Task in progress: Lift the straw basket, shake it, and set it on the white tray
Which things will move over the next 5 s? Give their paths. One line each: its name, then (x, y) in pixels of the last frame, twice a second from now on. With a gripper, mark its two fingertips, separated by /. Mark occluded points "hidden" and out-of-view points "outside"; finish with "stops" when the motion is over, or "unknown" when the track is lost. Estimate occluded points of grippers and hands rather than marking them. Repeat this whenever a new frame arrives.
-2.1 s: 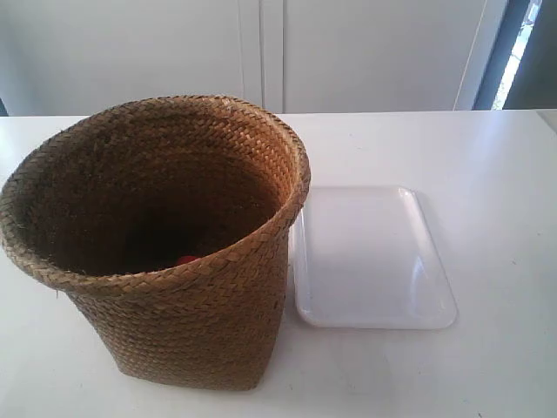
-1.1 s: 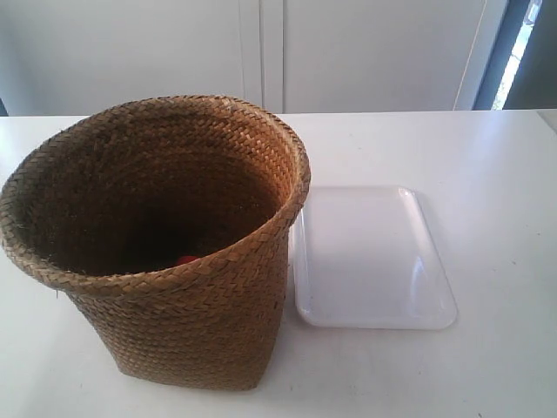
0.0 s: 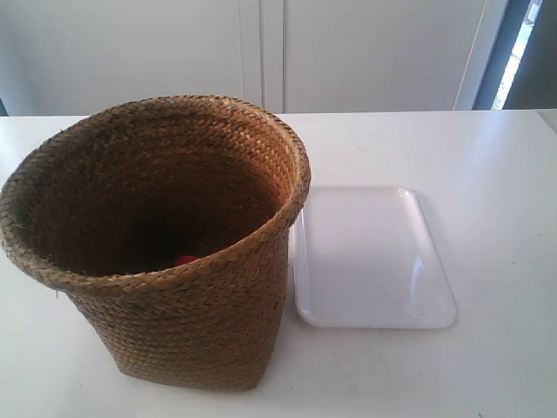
woven straw basket: (162, 239) (162, 239) (162, 239) (162, 239) (162, 239) (162, 239) (161, 239) (174, 212) (199, 161) (219, 132) (235, 136)
red cylinder: hidden hidden hidden hidden hidden hidden hidden hidden hidden (264, 221) (277, 217)
red cylinder: (186, 271) (181, 270) (177, 270) (177, 270) (177, 270) (177, 270) (176, 270) (187, 251) (209, 216) (227, 190) (240, 177)
red cylinder: hidden hidden hidden hidden hidden hidden hidden hidden hidden (268, 179) (284, 166)
red cylinder: hidden hidden hidden hidden hidden hidden hidden hidden hidden (219, 225) (227, 212)
robot's left gripper: outside outside outside outside outside/(23, 123) (4, 159)/(64, 143) (34, 188)/(91, 170) (71, 213)/(122, 200) (98, 208)/(132, 199) (166, 112)/(183, 112) (153, 115)/(169, 116)
robot's right gripper: outside outside (469, 13)/(478, 15) (344, 77)/(353, 78) (300, 114)/(346, 118) (267, 111)/(322, 123) (245, 170)/(297, 177) (256, 200)/(305, 203) (273, 195)/(282, 196) (346, 72)/(356, 71) (364, 146)/(374, 147)

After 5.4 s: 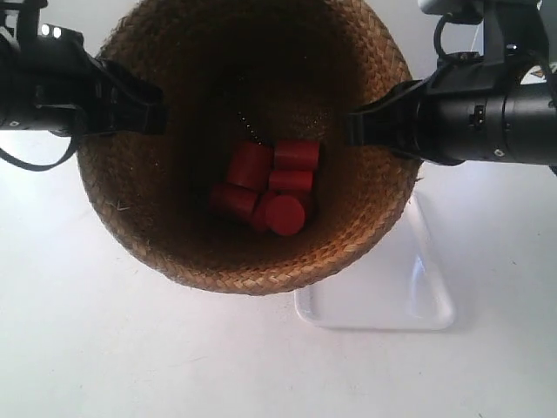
woven straw basket: (247, 139) (243, 155) (233, 171) (219, 195) (205, 178) (219, 80) (223, 95) (210, 186) (196, 166) (193, 160) (181, 146)
red cylinder: (286, 213) (282, 233) (272, 238) (248, 241) (239, 247) (244, 135) (246, 155) (254, 257) (227, 243) (198, 240) (219, 230)
red cylinder: (250, 166) (244, 184) (234, 190) (250, 169) (237, 193) (247, 78) (243, 103) (247, 203) (241, 189) (221, 186) (216, 172)
red cylinder: (297, 156) (292, 173) (280, 178) (285, 210) (285, 233) (305, 113) (309, 133) (292, 218) (287, 218) (269, 220) (279, 194)
red cylinder: (233, 202) (228, 221) (218, 226) (217, 214) (191, 217) (193, 101) (191, 143) (198, 250) (192, 218) (177, 206) (177, 204)
robot's left gripper: (150, 89)/(167, 91) (139, 113)/(155, 115) (130, 129)/(146, 131) (120, 149)/(136, 151) (104, 133)/(120, 135) (128, 146)/(144, 148) (94, 119)/(111, 121) (129, 144)/(146, 148) (117, 118)/(134, 124) (105, 128)/(122, 133) (74, 70)/(92, 75)
robot's right gripper: (357, 121)/(366, 120) (350, 146)/(360, 143) (342, 167)/(351, 164) (336, 180)/(346, 178) (333, 163)/(342, 161) (337, 155)/(347, 153) (317, 131)/(327, 128) (336, 155)/(346, 152) (342, 117)/(352, 114) (326, 147)/(336, 145) (340, 66)/(351, 66)

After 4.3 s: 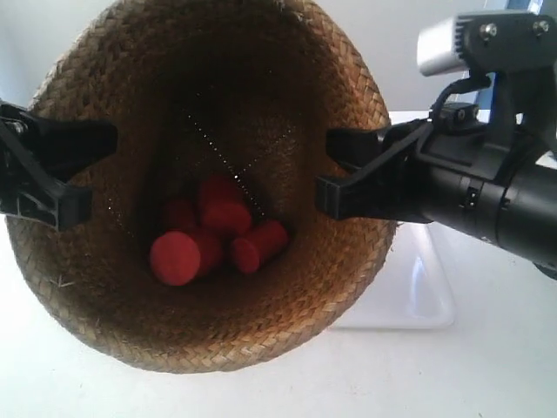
woven straw basket: (202, 179) (178, 131) (185, 170) (185, 163) (213, 198) (199, 199) (193, 199) (192, 202) (192, 205) (190, 204) (185, 200)
red cylinder: (185, 256) (218, 216) (220, 252) (228, 242) (211, 272) (194, 281) (192, 279) (193, 277) (195, 276) (197, 242) (203, 230)
red cylinder: (224, 206) (216, 154) (216, 198) (221, 185) (214, 211) (224, 222) (223, 224) (218, 228) (213, 232) (210, 186) (198, 176)
red cylinder: (259, 246) (283, 181) (273, 214) (279, 195) (277, 236) (287, 242) (282, 240) (272, 239) (262, 239) (259, 184) (253, 156)
red cylinder: (178, 218) (176, 188) (178, 229) (179, 218) (248, 265) (259, 279) (255, 278) (252, 278) (250, 277) (253, 229) (252, 203)
robot's left gripper: (104, 124)/(121, 128) (3, 21)/(16, 23) (90, 109)/(107, 114) (83, 116)/(98, 120) (116, 174)/(132, 180) (100, 164)/(115, 169) (120, 164)/(136, 169) (18, 30)/(32, 34) (113, 153)/(129, 157) (42, 59)/(56, 62) (120, 155)/(137, 161)
robot's right gripper: (328, 145)/(338, 143) (329, 18)/(340, 19) (306, 121)/(316, 120) (295, 122)/(306, 120) (344, 158)/(354, 156) (313, 163)/(323, 159) (295, 160)/(305, 156) outside (291, 154)/(301, 150) (273, 24)/(286, 23) (270, 160)/(281, 157)

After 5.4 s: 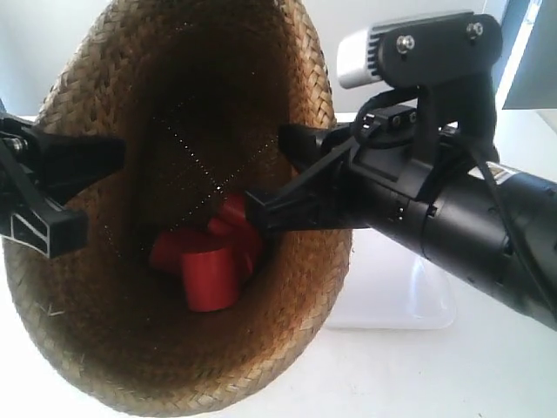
woven straw basket: (179, 197) (191, 165) (219, 153) (247, 141) (274, 129) (301, 152) (339, 148) (379, 165) (378, 163) (378, 166) (382, 168)
red cylinder: (211, 277) (221, 185) (236, 192) (252, 200) (267, 207) (287, 254) (304, 241) hidden (351, 237) hidden hidden
red cylinder: (178, 253) (193, 139) (214, 153) (234, 167) (254, 181) hidden hidden hidden hidden hidden hidden
red cylinder: (241, 213) (262, 91) (284, 118) (306, 144) (328, 170) (347, 227) (368, 226) (393, 234) (393, 232) hidden hidden
red cylinder: (243, 251) (273, 140) (288, 162) (302, 183) (317, 205) (338, 251) (350, 245) hidden hidden hidden hidden
robot's left gripper: (116, 140)/(132, 146) (108, 120)/(125, 128) (129, 166)/(145, 168) (168, 118)/(184, 115) (179, 129)/(194, 125) (209, 171)/(223, 167) (237, 147)/(251, 141) (284, 154)/(298, 147) (281, 146)/(300, 136) (270, 144)/(318, 121) (252, 116)/(308, 94)
robot's right gripper: (274, 145)/(285, 141) (310, 98)/(323, 94) (324, 160)/(336, 155) (382, 83)/(393, 76) (335, 77)/(343, 70) (387, 104)/(395, 104) (416, 113)/(424, 114) (444, 114)/(452, 115) (421, 115)/(473, 123) (428, 109)/(485, 115) (457, 62)/(522, 63)

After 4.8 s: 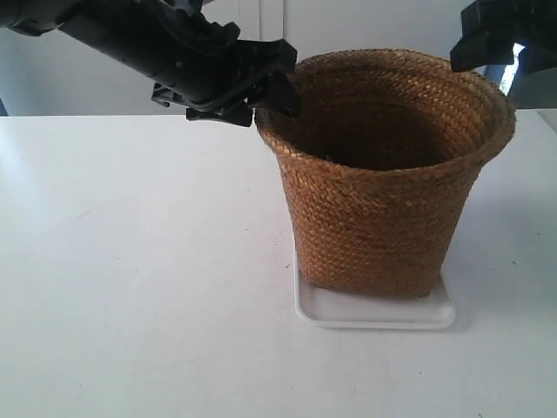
robot's left gripper: (259, 118)/(311, 97) (224, 101)/(282, 89) (184, 80)/(198, 79) (123, 154)/(127, 154) (33, 158)/(36, 159) (18, 163)/(21, 164) outside outside outside outside outside
robot's right gripper: (453, 66)/(518, 67) (484, 15)/(553, 18) (544, 36)/outside outside outside stops

